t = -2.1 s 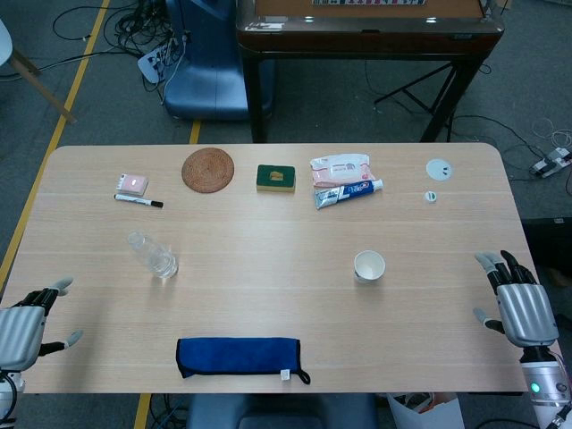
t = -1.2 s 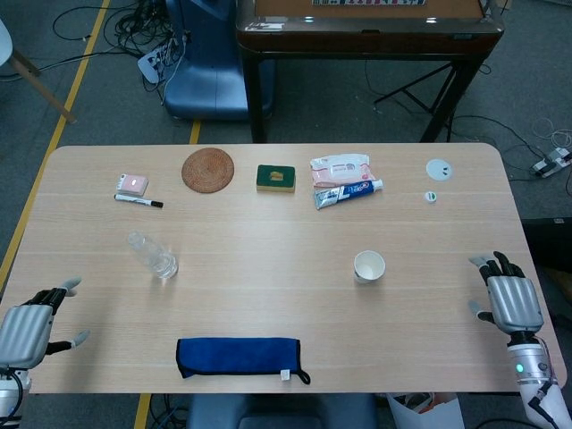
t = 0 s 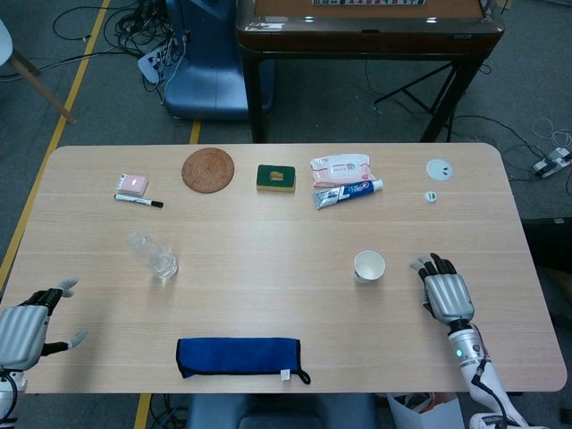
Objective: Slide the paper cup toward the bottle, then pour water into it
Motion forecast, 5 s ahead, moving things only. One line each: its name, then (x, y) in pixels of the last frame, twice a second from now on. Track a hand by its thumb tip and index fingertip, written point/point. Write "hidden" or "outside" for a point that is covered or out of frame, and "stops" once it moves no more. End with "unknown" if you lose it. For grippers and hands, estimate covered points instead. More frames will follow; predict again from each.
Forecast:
white paper cup: (369, 266) (369, 266) (364, 266) (347, 265) (331, 263) (312, 262) (295, 260) (282, 257) (274, 255) (265, 256) (256, 256)
right robot hand: (425, 290)/(411, 265) (409, 293)/(394, 267) (391, 291)/(380, 267) (375, 290)/(363, 266) (359, 287)/(346, 265) (341, 287)/(328, 265) (325, 288)/(309, 265) (314, 286)/(297, 263) (304, 285)/(287, 263) (296, 286)/(280, 265) (289, 286)/(271, 265)

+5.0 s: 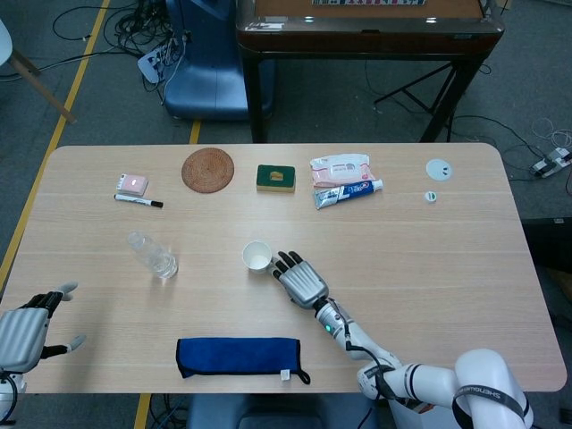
white paper cup: (256, 256) (251, 256) (245, 256) (239, 257) (227, 260) (218, 265) stops
left robot hand: (85, 336)/(78, 283) (85, 336)/(78, 284) (86, 337)/(79, 284) (88, 337)/(81, 284) (88, 338)/(80, 285) (88, 338)/(80, 286) (92, 340)/(87, 287) (98, 338)/(95, 287) (105, 335)/(103, 286) (115, 336)/(113, 285) (121, 333)/(120, 283)
right robot hand: (289, 286)/(271, 265) (283, 286)/(265, 265) (277, 285)/(260, 265) (272, 284)/(253, 265) (263, 287)/(242, 268) (255, 290)/(233, 273) (265, 288)/(241, 271) (305, 276)/(282, 254) (354, 281)/(332, 250) (402, 289)/(384, 255) (433, 293)/(420, 262)

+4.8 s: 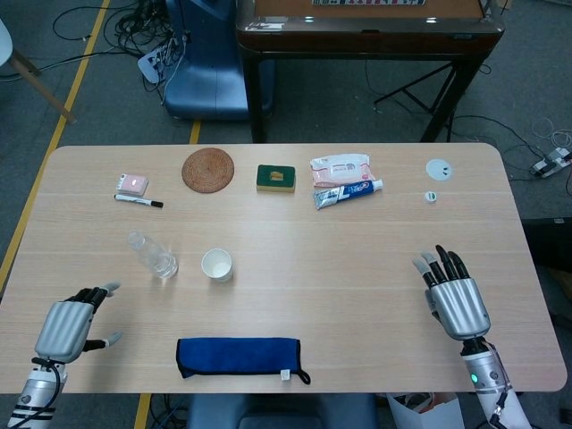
left robot hand: (122, 333)/(121, 283) (121, 332)/(118, 282) (125, 319)/(120, 271) (126, 299)/(114, 253) (142, 283)/(125, 235) (162, 275)/(144, 228) (169, 270)/(150, 225) (175, 267)/(156, 227) (180, 266)/(166, 235) (181, 265)/(169, 244) (183, 264)/(172, 246)
right robot hand: (427, 291)/(414, 260) (445, 297)/(434, 265) (449, 297)/(438, 264) stops

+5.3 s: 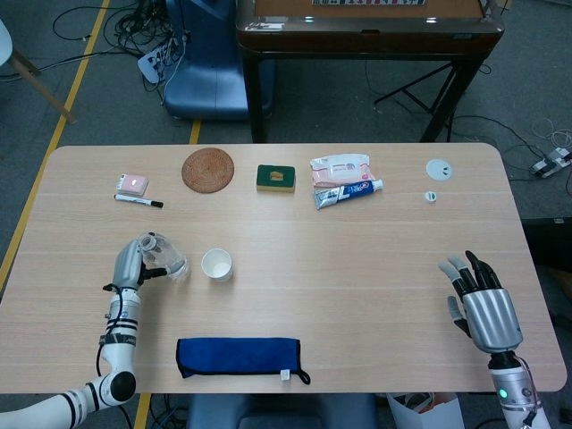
clear plastic bottle: (165, 256) (176, 253) (181, 258) (168, 255) (160, 255) stops
left robot hand: (184, 263)/(173, 247) (195, 265)/(184, 243) (193, 271)/(188, 243) (175, 267)/(172, 240) (164, 268)/(163, 239) (158, 268)/(159, 239) (159, 268)/(161, 239) (161, 267)/(164, 240) stops

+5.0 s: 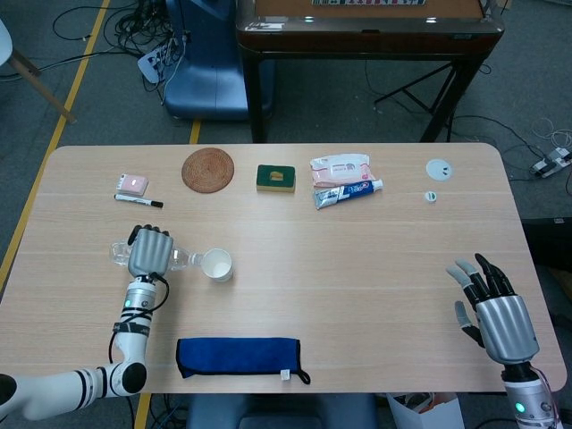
clear plastic bottle: (157, 256) (158, 256) (157, 255) (156, 254) (156, 253) (156, 253) (158, 253) (162, 256) (167, 260) (175, 259) (174, 255)
left robot hand: (162, 267)/(166, 243) (164, 267)/(169, 243) (162, 266)/(168, 243) (161, 265)/(167, 242) (161, 265)/(168, 242) (163, 265)/(169, 241) (164, 265)/(171, 241) (167, 268)/(172, 243) (171, 271)/(175, 245) (181, 272)/(179, 243) (186, 268)/(175, 239)

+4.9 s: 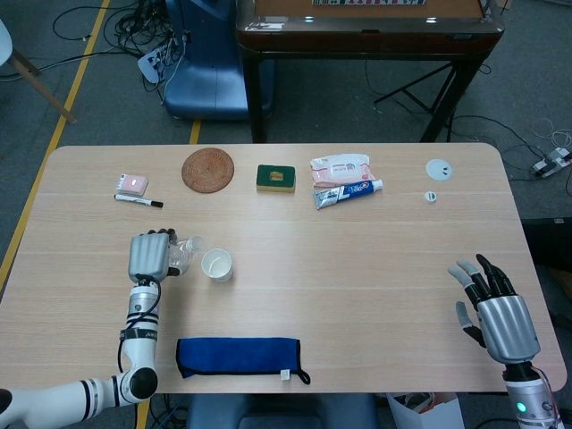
clear plastic bottle: (176, 255) (166, 255) (159, 259) (157, 260) (158, 261) (159, 258) (160, 246) stops
left robot hand: (187, 268)/(177, 240) (181, 265)/(168, 239) (178, 262)/(161, 242) (176, 264)/(159, 245) (177, 264)/(161, 246) (178, 265)/(161, 247) (177, 265)/(152, 235) (177, 267)/(150, 232) (177, 269)/(146, 229) (173, 270)/(144, 224) (171, 273)/(140, 225)

